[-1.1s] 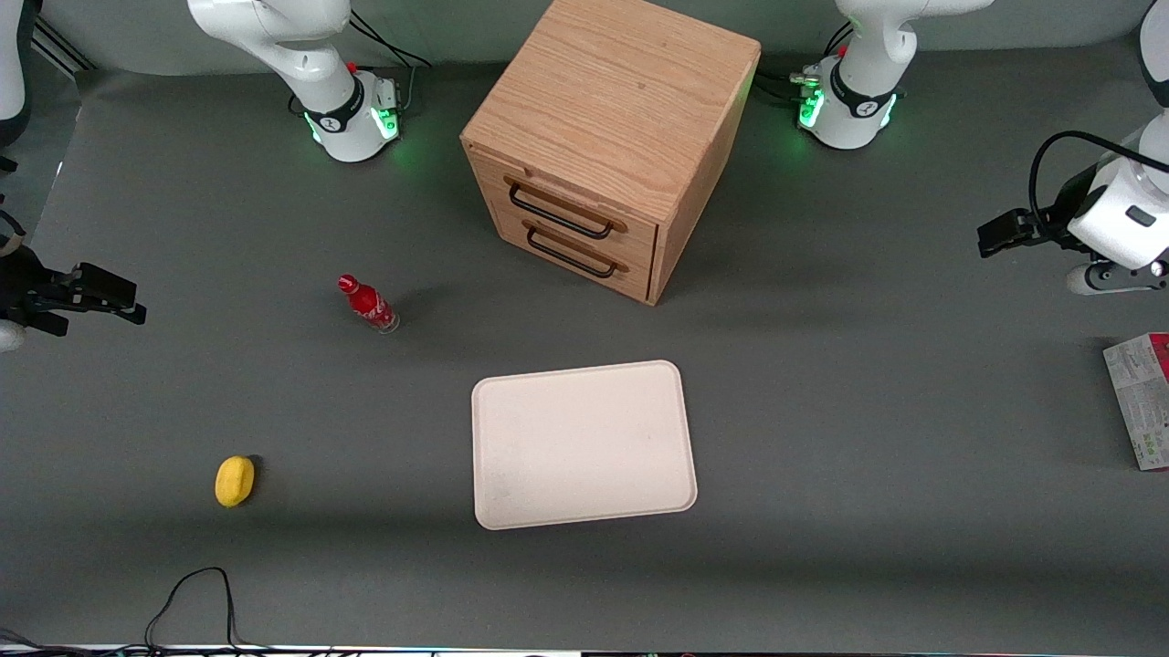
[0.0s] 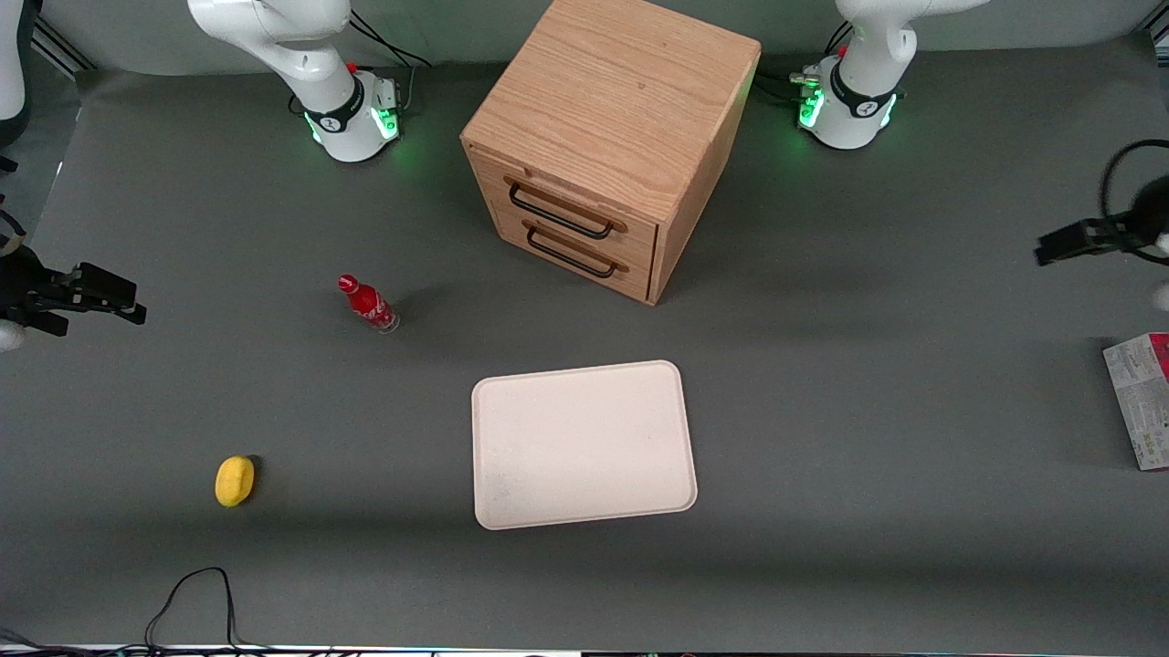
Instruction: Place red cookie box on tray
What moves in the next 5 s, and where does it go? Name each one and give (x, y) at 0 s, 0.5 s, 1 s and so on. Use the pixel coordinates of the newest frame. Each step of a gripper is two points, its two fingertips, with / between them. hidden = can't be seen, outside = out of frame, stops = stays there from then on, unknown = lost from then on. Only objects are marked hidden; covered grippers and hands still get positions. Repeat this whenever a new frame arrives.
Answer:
red cookie box: (1153, 400) (1153, 400) (1153, 400) (1153, 400) (1153, 400) (1153, 400) (1153, 400) (1156, 400) (1167, 369) hidden (1146, 245)
right gripper: (1037, 257)/(1041, 245) outside outside outside outside (1146, 388)/(1167, 381) (1140, 392)/(1167, 387) (1156, 396)/(1167, 391) outside outside outside

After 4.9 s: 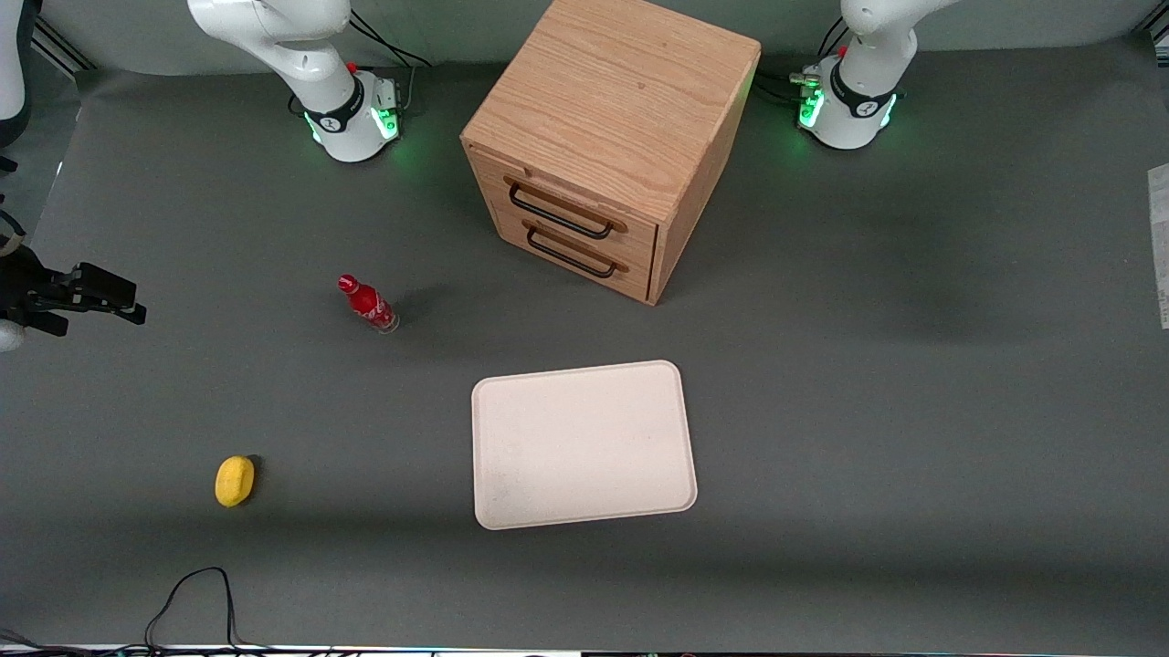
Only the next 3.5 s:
red cookie box: (1167, 239) (1010, 281) (791, 349) (659, 401) (661, 416) stops
right gripper: outside (1008, 276)/(1036, 270) (774, 349)/(802, 343) (639, 401)/(667, 398) (641, 414)/(670, 411) (645, 416)/(672, 412) (634, 419)/(679, 412) (648, 390)/(694, 383)

